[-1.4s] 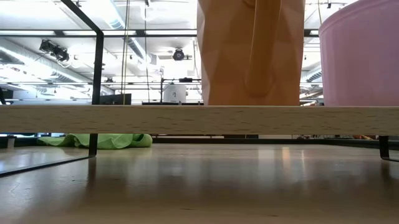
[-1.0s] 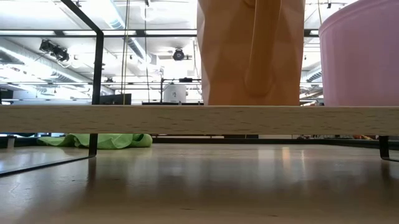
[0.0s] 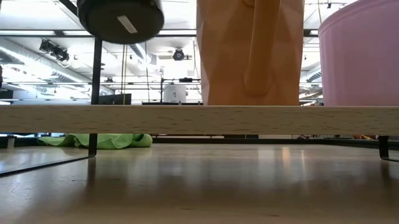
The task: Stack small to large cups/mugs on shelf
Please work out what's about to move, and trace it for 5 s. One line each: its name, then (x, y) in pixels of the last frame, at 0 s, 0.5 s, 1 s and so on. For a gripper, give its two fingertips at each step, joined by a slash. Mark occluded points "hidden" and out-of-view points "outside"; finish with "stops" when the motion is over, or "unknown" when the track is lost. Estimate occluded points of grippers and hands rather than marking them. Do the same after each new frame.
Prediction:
black enamel mug: (120, 5) (130, 29) (121, 34) (112, 39) (104, 44) (103, 48) (98, 52) (102, 52) stops
black robot gripper: outside (143, 20)/(150, 24) (138, 23)/(145, 27) (132, 27)/(141, 30) (127, 30)/(136, 34) (129, 35)/(138, 39) (128, 39)/(140, 43) (117, 25)/(157, 32) (109, 9)/(162, 17) outside outside

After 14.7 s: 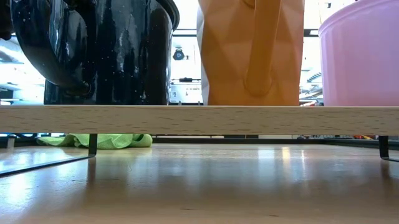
black robot gripper: (65, 31)/(97, 35) (69, 42)/(100, 46) (72, 46)/(103, 50) stops

